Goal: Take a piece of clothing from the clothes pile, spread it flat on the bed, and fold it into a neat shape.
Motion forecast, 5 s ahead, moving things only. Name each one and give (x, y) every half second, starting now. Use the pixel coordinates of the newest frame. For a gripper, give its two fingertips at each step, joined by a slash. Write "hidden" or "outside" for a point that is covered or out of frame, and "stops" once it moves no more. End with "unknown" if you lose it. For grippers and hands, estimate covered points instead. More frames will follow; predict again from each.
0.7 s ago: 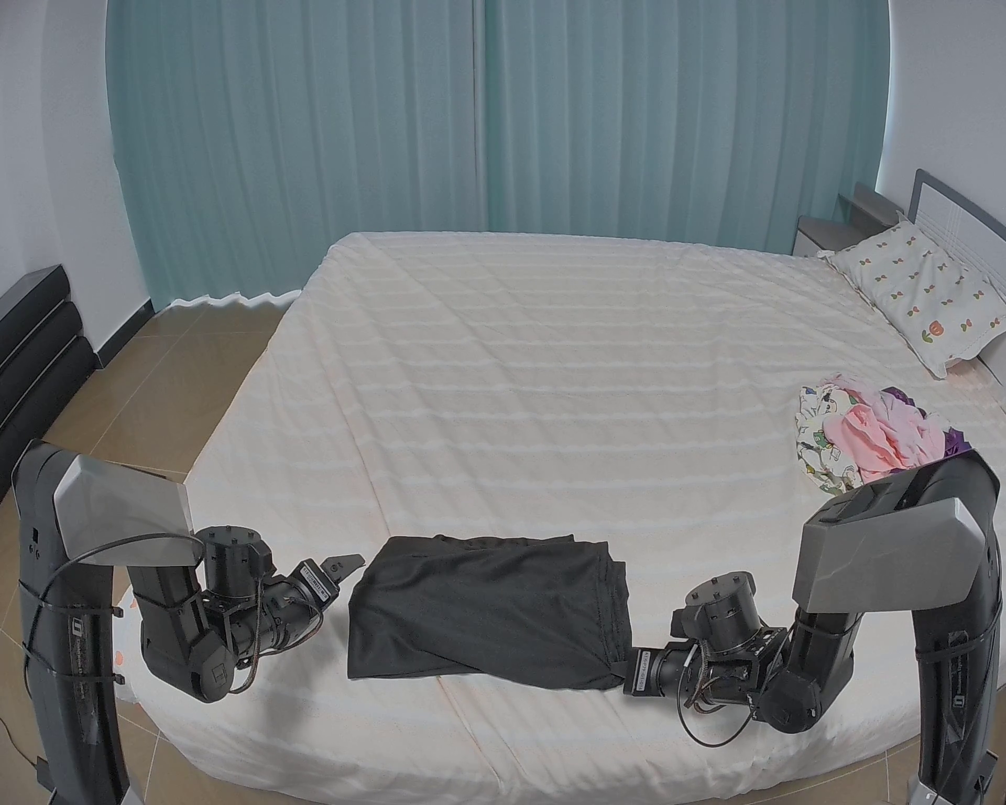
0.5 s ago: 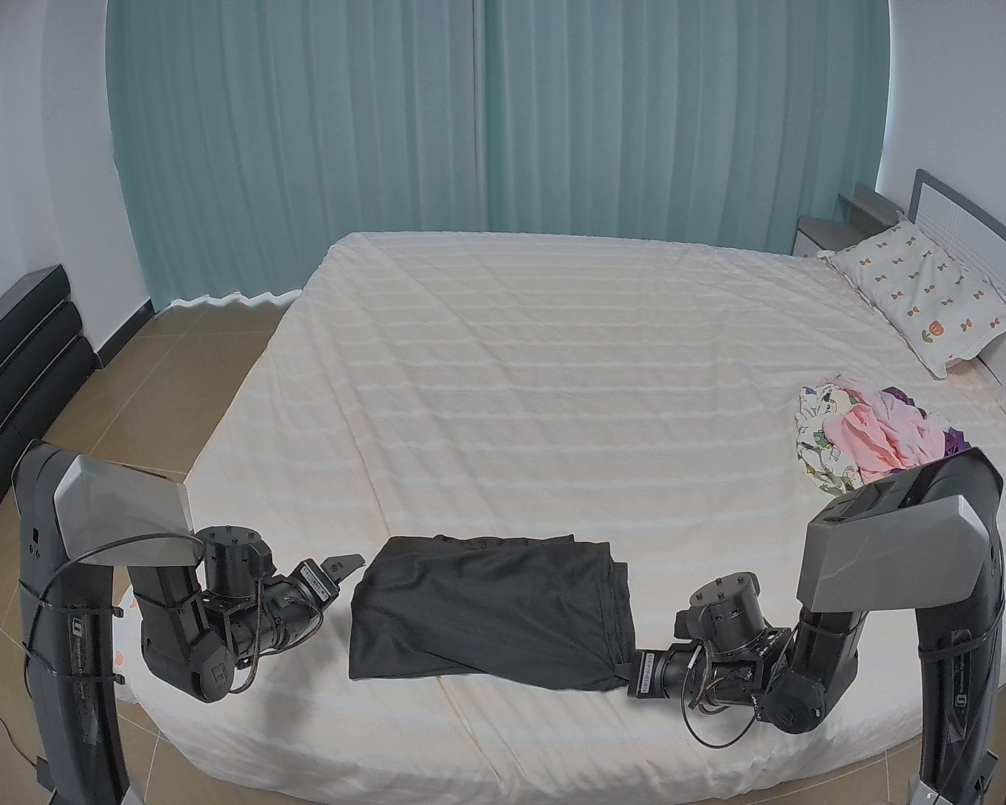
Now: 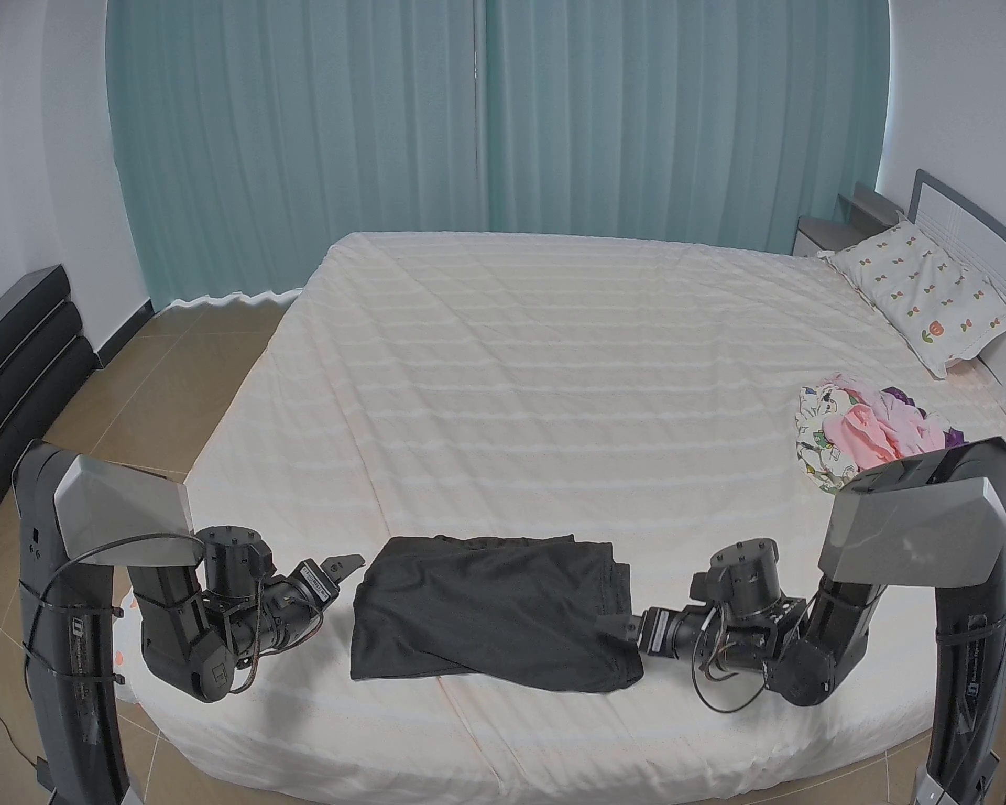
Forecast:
robot's left gripper: (323, 602)/(362, 560) (322, 602)/(362, 561) (322, 602)/(362, 562) (322, 602)/(362, 561) (322, 602)/(362, 561) (322, 601)/(362, 560) (370, 578)/(410, 532) (366, 601)/(414, 565) (318, 550)/(363, 507) (196, 508)/(247, 471) (116, 578)/(166, 557)
robot's right gripper: (601, 619)/(659, 629) (585, 528)/(638, 556) (569, 524)/(618, 555) (598, 533)/(600, 535) (617, 520)/(620, 522) (609, 511)/(638, 533) (608, 500)/(656, 537) (620, 500)/(667, 537) (677, 503)/(724, 544) (786, 472)/(833, 508) (880, 510)/(919, 529)

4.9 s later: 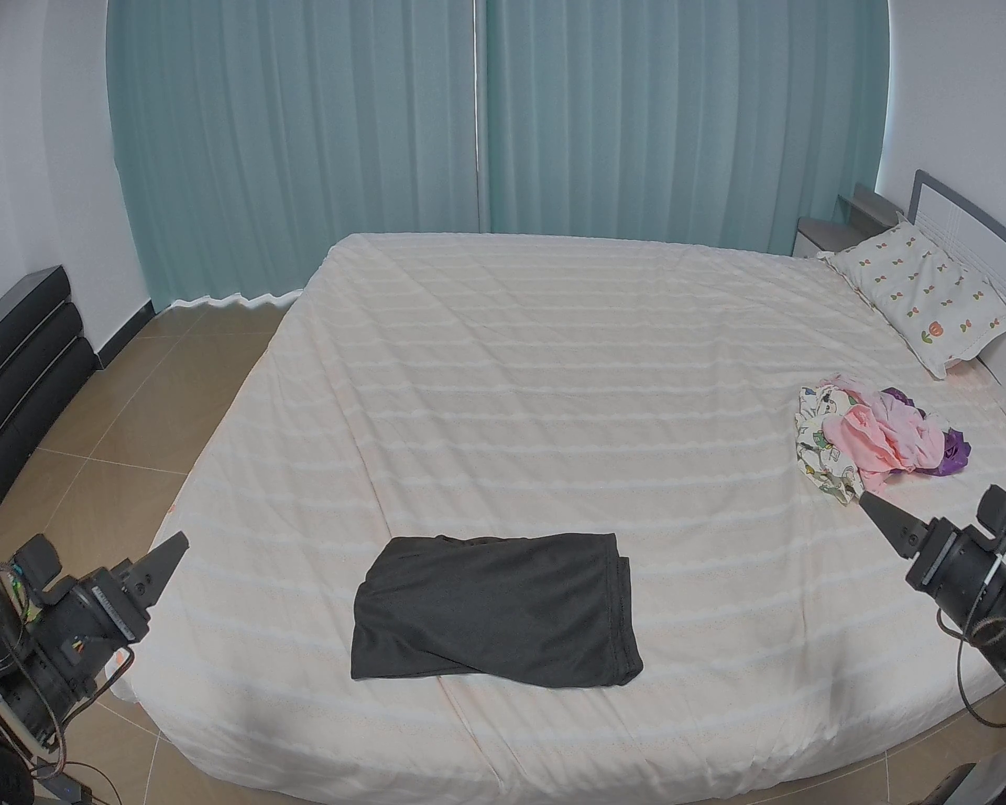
robot's left gripper: (131, 564)/(183, 539) (67, 644)/(111, 647) (16, 661)/(72, 665) (6, 662)/(71, 673) (52, 670)/(122, 705) stops
robot's right gripper: (866, 494)/(907, 518) (925, 612)/(964, 600) (954, 662)/(1004, 644) (976, 653)/outside (956, 667)/(1005, 640) (951, 672)/outside (940, 684)/(996, 641) stops

